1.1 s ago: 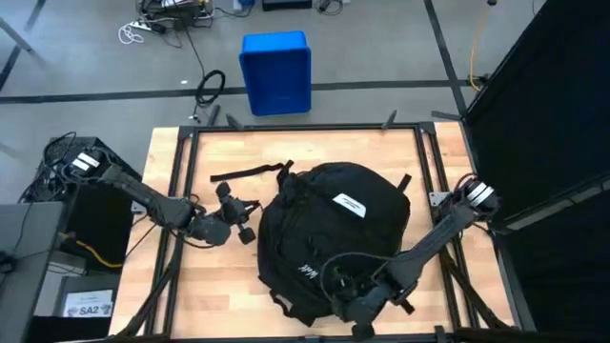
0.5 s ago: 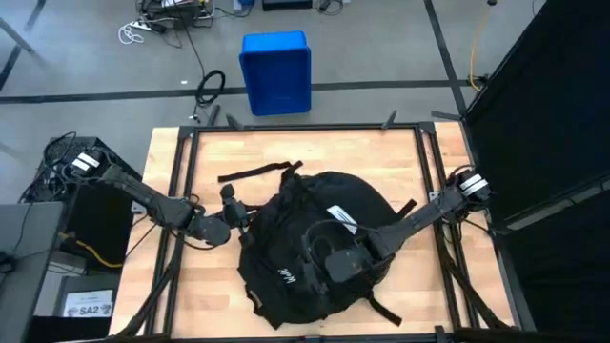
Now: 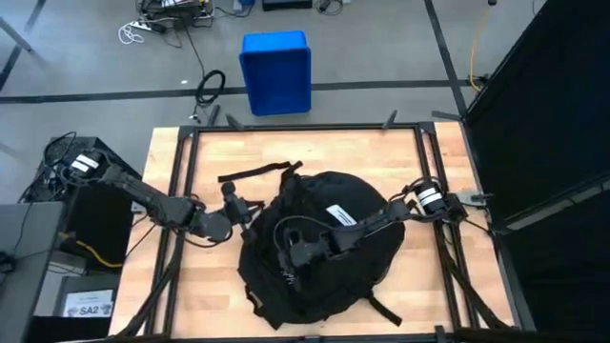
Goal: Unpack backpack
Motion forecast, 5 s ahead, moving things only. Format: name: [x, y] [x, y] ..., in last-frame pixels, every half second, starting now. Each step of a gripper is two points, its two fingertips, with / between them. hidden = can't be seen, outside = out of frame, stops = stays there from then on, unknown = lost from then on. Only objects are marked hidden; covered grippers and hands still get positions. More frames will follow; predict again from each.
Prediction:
black backpack: [319, 246] [326, 247] [332, 245] [330, 211] stops
left gripper: [264, 202]/[265, 205] [267, 191]/[268, 193] [273, 185]/[273, 187] [270, 201]/[270, 204] [246, 204]/[246, 208] [236, 197]/[236, 201] [238, 202]/[238, 206] stops
right gripper: [279, 269]/[278, 265] [282, 273]/[281, 270] [283, 273]/[282, 270] [271, 203]/[271, 199] [299, 212]/[298, 208] [349, 201]/[348, 199] [366, 203]/[366, 201] stops

